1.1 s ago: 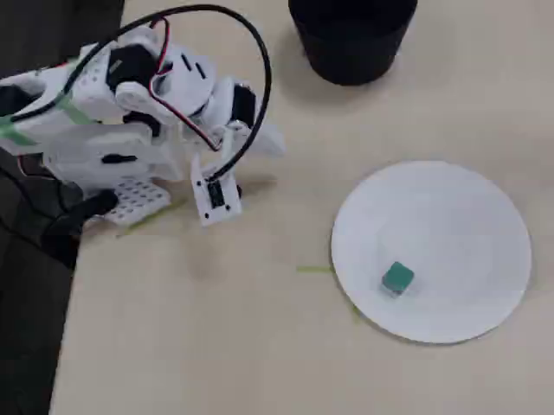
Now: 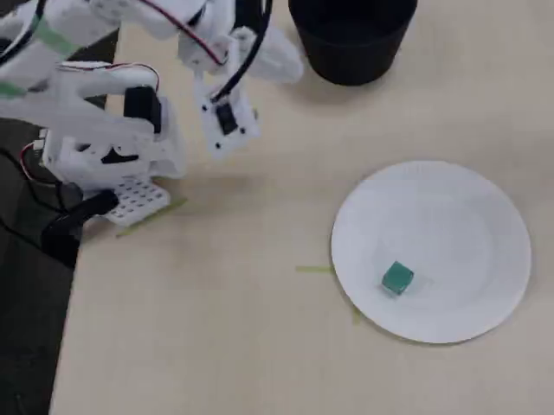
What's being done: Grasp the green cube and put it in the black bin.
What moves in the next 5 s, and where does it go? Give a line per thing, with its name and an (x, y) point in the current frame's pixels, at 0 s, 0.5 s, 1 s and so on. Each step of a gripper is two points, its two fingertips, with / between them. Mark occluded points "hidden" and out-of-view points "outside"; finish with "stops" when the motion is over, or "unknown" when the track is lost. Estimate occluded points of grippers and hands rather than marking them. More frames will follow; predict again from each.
white robot gripper: (299, 69)/(296, 80) (366, 116)/(354, 114) (397, 219)/(374, 205) (412, 257)/(377, 231) (416, 284)/(377, 252) (424, 298)/(382, 266) (426, 295)/(385, 271) (410, 287)/(387, 270) (418, 284)/(395, 269) outside outside

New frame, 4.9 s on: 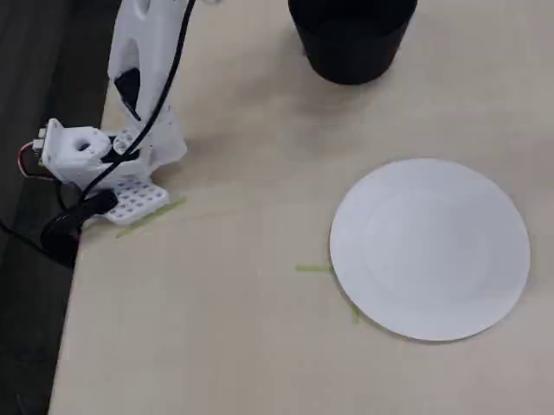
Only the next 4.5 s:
white robot gripper: outside outside (370, 24)/(348, 31) (350, 48)/(333, 56) (316, 89)/(307, 97) (281, 129)/(282, 137) (283, 131)/(283, 140) (284, 134)/(284, 142) stops

